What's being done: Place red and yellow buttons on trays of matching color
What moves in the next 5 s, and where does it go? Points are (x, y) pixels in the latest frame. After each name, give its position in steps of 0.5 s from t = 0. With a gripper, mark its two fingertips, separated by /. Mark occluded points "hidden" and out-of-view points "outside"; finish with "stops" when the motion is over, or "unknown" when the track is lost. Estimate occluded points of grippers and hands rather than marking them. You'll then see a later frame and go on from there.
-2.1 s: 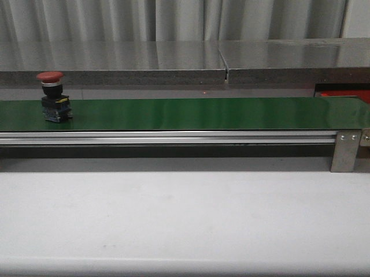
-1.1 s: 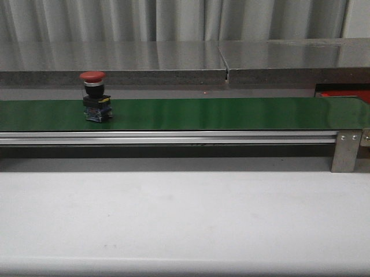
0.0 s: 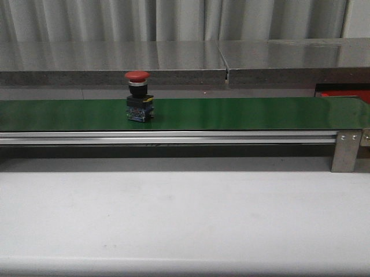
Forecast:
red push button: (139, 96) (158, 96) (180, 96) (200, 96) (220, 96) (240, 96) (260, 95) (282, 95) (302, 95) hidden hidden
yellow push button: hidden hidden hidden hidden (15, 98) (34, 97) (53, 97) (73, 97) (93, 96) (113, 96) (132, 96)
robot's right gripper: outside outside outside outside outside outside outside (315, 75)/(353, 75) (291, 87)/(320, 88) (325, 55)/(343, 57) outside

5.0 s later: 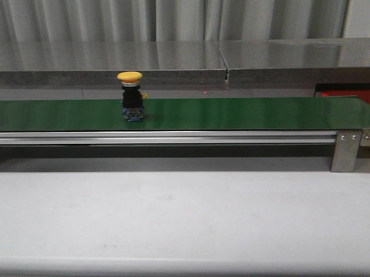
yellow push button: (132, 96) (152, 96) (171, 96) (189, 96) (206, 96) (230, 96) (250, 95) (274, 88) (298, 80) hidden hidden
robot's right gripper: outside outside outside outside outside (353, 42)/outside (284, 67)/(315, 69) (264, 82)/(291, 83) (279, 85)/(294, 86) outside outside

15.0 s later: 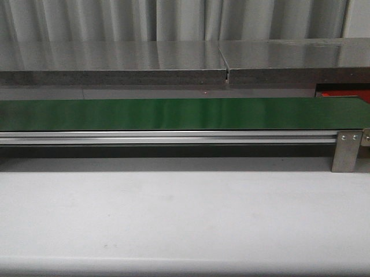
red push button: hidden hidden hidden (2, 93) (13, 93) (32, 93) (51, 92) (69, 92) (88, 92) (107, 92) (126, 92)

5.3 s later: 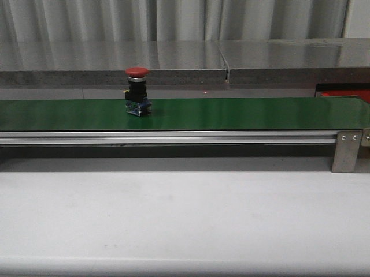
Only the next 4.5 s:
red push button: (138, 92) (156, 92) (174, 91) (192, 91) (211, 91) (230, 91) (250, 91) (269, 90) (289, 90) (309, 64)
yellow push button: hidden hidden hidden (3, 96) (20, 96) (37, 95) (56, 95) (74, 95) (94, 95) (114, 95)
robot's right gripper: outside outside outside outside outside outside outside (315, 56)/(352, 60) (278, 78)/(309, 81) (291, 70)/(307, 71)

